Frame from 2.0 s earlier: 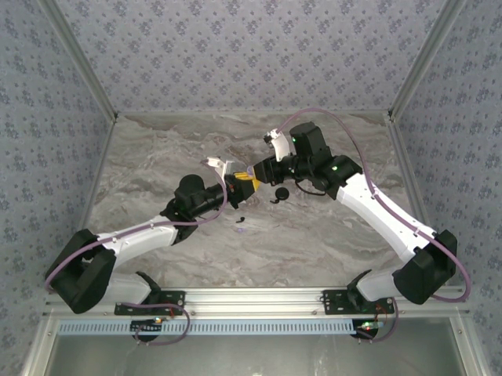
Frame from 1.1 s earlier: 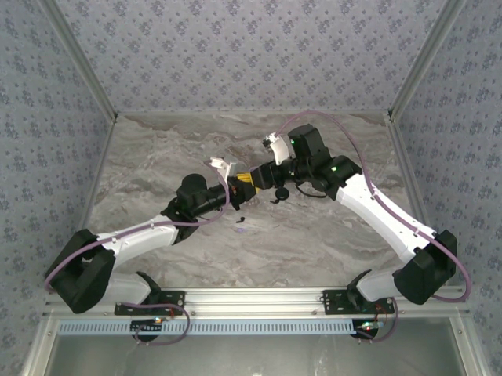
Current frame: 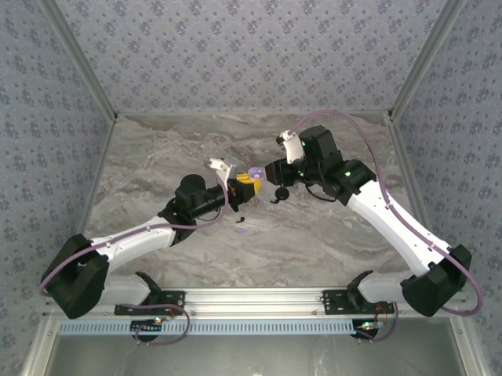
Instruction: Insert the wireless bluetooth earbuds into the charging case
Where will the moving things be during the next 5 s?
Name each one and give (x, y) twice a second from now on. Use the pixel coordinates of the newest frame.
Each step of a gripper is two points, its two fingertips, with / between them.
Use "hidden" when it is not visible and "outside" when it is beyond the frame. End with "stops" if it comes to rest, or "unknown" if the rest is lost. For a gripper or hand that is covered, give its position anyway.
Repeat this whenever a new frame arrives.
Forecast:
purple charging case: (256, 173) (256, 173) (257, 175) (248, 177) (239, 178) (232, 179) (231, 179) stops
robot's left gripper: (256, 179)/(258, 182) (257, 179)/(259, 182) (258, 182)/(261, 184) (250, 181)/(253, 184) (236, 182)/(239, 185) (229, 183)/(233, 186) (229, 183)/(232, 185) stops
robot's right gripper: (265, 171)/(270, 169) (260, 176)/(265, 175) (258, 179)/(262, 177) (276, 171)/(285, 170) (271, 203)/(279, 201) (252, 226)/(258, 222) (243, 229)/(249, 225) (243, 232)/(248, 228) (244, 233)/(249, 229) (246, 231)/(249, 229) (257, 233)/(258, 231)

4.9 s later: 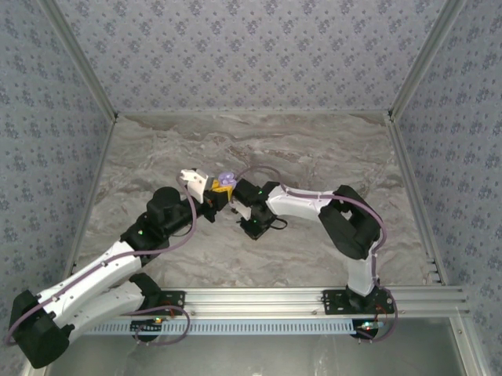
purple charging case: (227, 180) (227, 180) (227, 180) (227, 181) (227, 181) (227, 182) (227, 182) (229, 185) (232, 189) (238, 191) (245, 190)
robot's left gripper: (226, 185)/(229, 187) (226, 185)/(229, 187) (226, 185)/(229, 187) (226, 186)/(229, 188) (226, 186)/(229, 189) (226, 186)/(229, 189) (226, 186)/(229, 189) (229, 190)/(233, 192) (230, 193)/(233, 195) (236, 196)/(239, 197) (243, 194)/(247, 195)
robot's right gripper: (253, 234)/(255, 232) (266, 223)/(267, 222) (261, 221)/(270, 217) (254, 215)/(264, 211) (256, 217)/(265, 214) (258, 218)/(265, 215) (259, 217)/(264, 215) (263, 216)/(267, 214) (264, 204)/(269, 204) (263, 189)/(267, 189) (259, 181)/(263, 181)

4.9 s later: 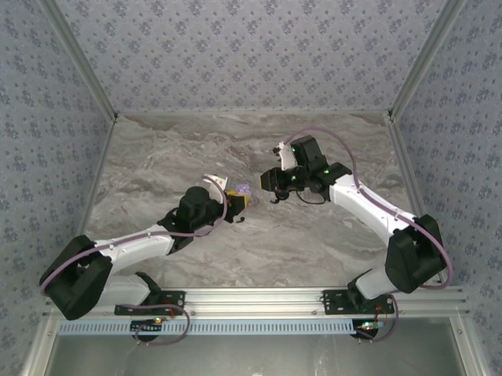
purple charging case: (244, 190) (248, 187) (250, 184) stops
robot's left gripper: (242, 195)/(245, 196) (249, 192)/(251, 193) (250, 187)/(253, 189) stops
robot's right gripper: (260, 183)/(264, 183) (253, 174)/(257, 173) (249, 173)/(253, 173) (249, 173)/(253, 173) (249, 173)/(253, 173) (249, 173)/(253, 172) (249, 176)/(253, 175) (251, 176)/(255, 175) stops

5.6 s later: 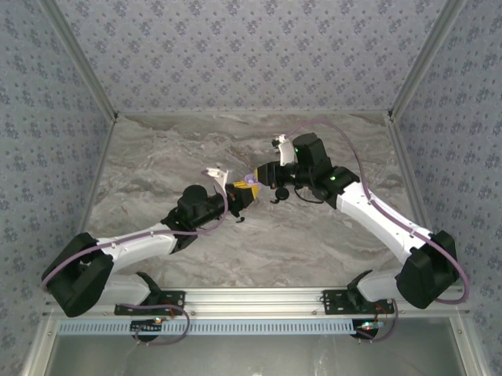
robot's left gripper: (253, 185)/(255, 186) (253, 184)/(256, 185) (253, 184)/(256, 185) (253, 183)/(256, 184) (253, 183)/(256, 185) (253, 183)/(256, 185) (252, 183)/(255, 185) (250, 183)/(253, 185) (250, 182)/(253, 184) (251, 185)/(254, 188) (260, 194)/(262, 198)
robot's right gripper: (256, 174)/(259, 173) (255, 173)/(258, 172) (254, 172)/(257, 172) (253, 173)/(256, 173) (253, 175)/(257, 174) (252, 177)/(258, 176) (252, 179)/(261, 178) (255, 180)/(265, 179) (258, 179)/(268, 177) (272, 174)/(277, 174) (268, 179)/(269, 178)

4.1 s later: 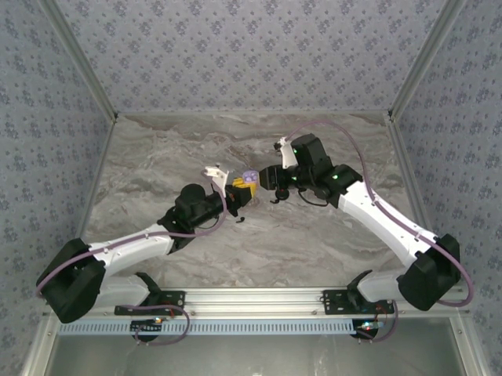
purple charging case: (250, 178) (254, 183) (259, 187) (259, 185) (253, 173) hidden hidden hidden hidden hidden (263, 156)
purple earbud: (252, 176) (257, 181) (261, 185) (264, 188) hidden hidden hidden hidden hidden hidden hidden
robot's left gripper: (250, 182)/(253, 185) (254, 189)/(257, 192) (260, 195)/(262, 198) (259, 192)/(262, 195) (252, 178)/(255, 179) (247, 166)/(251, 167) (252, 160)/(255, 160) (260, 156)/(263, 156) (262, 156)/(265, 156) (257, 157)/(266, 156) (245, 155)/(257, 154)
robot's right gripper: (260, 178)/(270, 176) (273, 175)/(277, 175) (266, 180)/(267, 179) (263, 180)/(265, 179) (280, 177)/(283, 177) (296, 185)/(300, 185) (297, 189)/(301, 189) (296, 190)/(301, 191) (296, 192)/(300, 192) (295, 193)/(302, 194) (289, 190)/(303, 191)

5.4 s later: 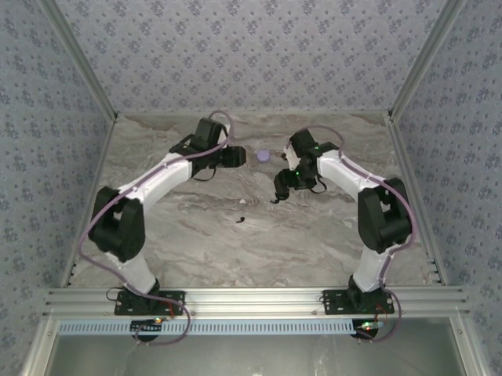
black charging case: (282, 193) (282, 193) (282, 193) (283, 193) (289, 197) (281, 210) (277, 213) (274, 213) stops
robot's left gripper: (229, 157)/(243, 157) (207, 182)/(222, 180) (205, 190)/(220, 187) (205, 190)/(220, 187) (205, 192)/(220, 189) (210, 194)/(225, 192) (217, 201)/(231, 200) (224, 206)/(238, 204) (244, 208)/(256, 205) (258, 213)/(267, 210) (260, 213)/(268, 210)
robot's right gripper: (279, 189)/(295, 187) (273, 191)/(288, 187) (274, 193)/(289, 188) (276, 196)/(290, 191) (282, 197)/(294, 196) (279, 210)/(291, 211) (268, 213)/(279, 214) (264, 211)/(282, 212) (282, 207)/(295, 209) (279, 210)/(287, 212) (277, 212)/(283, 214)

